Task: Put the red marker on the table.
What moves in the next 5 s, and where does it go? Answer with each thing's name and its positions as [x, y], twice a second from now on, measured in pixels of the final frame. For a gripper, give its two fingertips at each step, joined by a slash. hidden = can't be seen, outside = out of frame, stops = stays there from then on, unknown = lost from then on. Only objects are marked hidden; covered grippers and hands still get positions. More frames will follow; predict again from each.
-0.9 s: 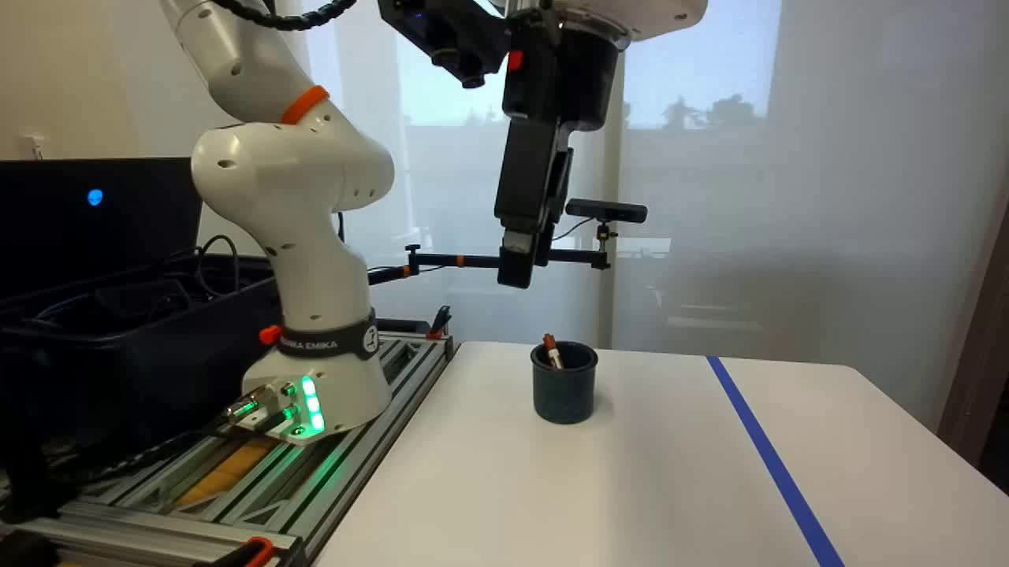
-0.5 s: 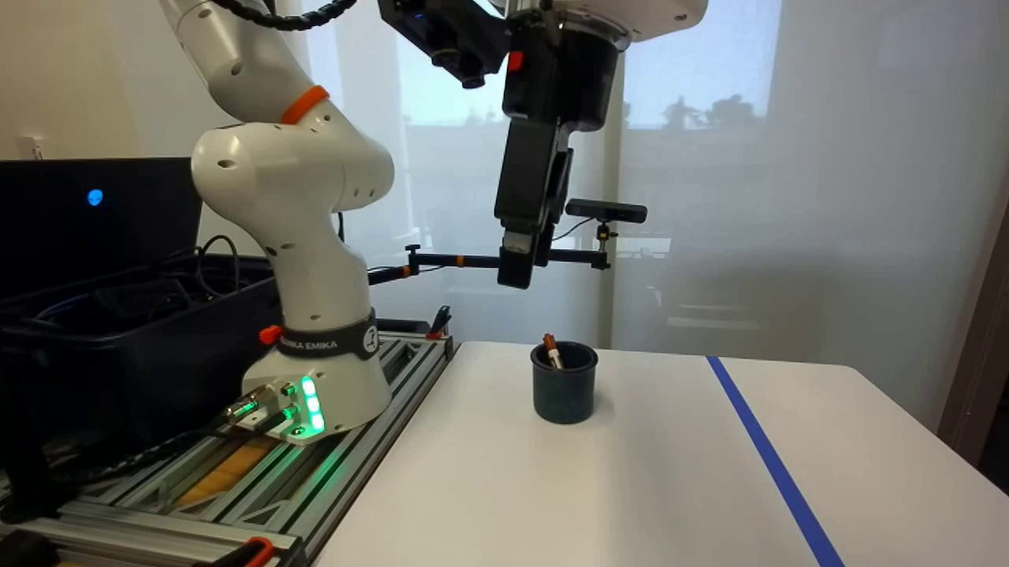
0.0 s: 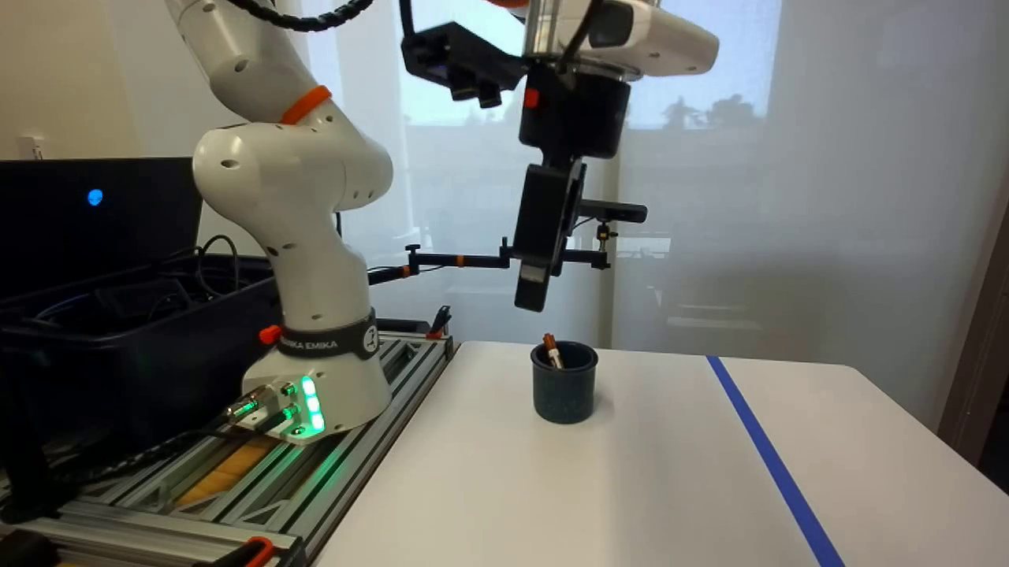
gripper: [528, 309]/[545, 278] [555, 326]/[577, 286] [549, 333]/[571, 293] [551, 327]/[580, 288] [555, 330]/[595, 298] [558, 337]/[594, 315] [557, 344]/[580, 331] [549, 351]/[570, 341] [542, 356]/[563, 346] [539, 355]/[560, 345] [544, 352]/[553, 348]

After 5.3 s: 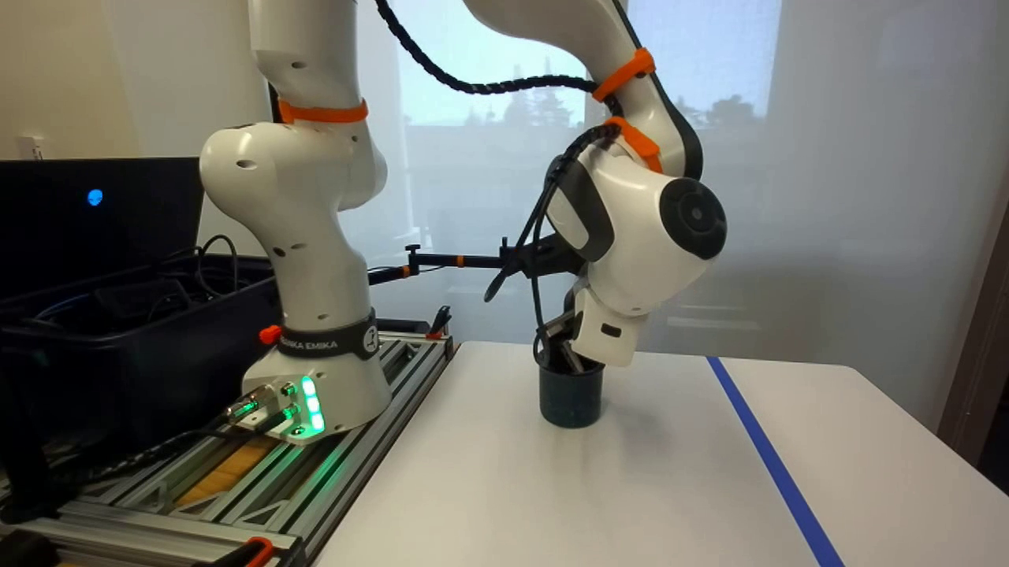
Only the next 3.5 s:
red marker: [572, 364] [593, 329] [626, 372] [640, 453] [635, 503] [628, 516] stops
gripper: [551, 341]/[561, 337] [562, 300]/[571, 294] [601, 355]/[611, 347] [612, 442]/[623, 434] [599, 487]/[610, 479] [584, 491]/[611, 470] [546, 391]/[591, 359] [556, 336]/[596, 304]

